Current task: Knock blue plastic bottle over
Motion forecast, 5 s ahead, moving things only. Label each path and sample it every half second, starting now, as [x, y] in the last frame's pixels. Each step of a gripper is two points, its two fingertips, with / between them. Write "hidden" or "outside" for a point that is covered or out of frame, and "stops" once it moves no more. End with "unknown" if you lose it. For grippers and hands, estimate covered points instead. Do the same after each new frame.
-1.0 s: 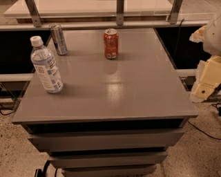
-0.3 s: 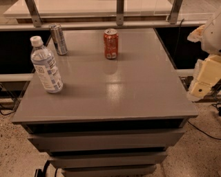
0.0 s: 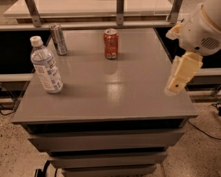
clear plastic water bottle: [47, 67] [47, 67] [47, 67] [46, 67] [45, 67] [30, 70] [30, 68] [36, 62] [51, 50] [68, 42] [84, 48]
robot gripper: [169, 93]/[167, 36] [120, 90]/[120, 32] [79, 92]/[83, 35] [49, 96]/[56, 42] [30, 97]/[41, 49] [24, 89]/[31, 62] [26, 83]/[32, 64] [32, 79]/[38, 61] [49, 69]/[55, 50] [69, 61]/[72, 41] [89, 65]/[90, 46]

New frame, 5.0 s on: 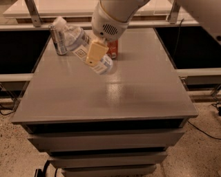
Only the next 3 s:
clear plastic water bottle: [84, 48] [109, 59] [132, 64] [143, 70] [145, 78] [140, 87] [137, 80]
robot gripper: [89, 65]/[90, 46] [113, 72]/[114, 57] [136, 74]/[135, 60] [149, 81]/[148, 66] [154, 90]/[152, 74] [154, 103]/[143, 71] [153, 105]/[131, 59]

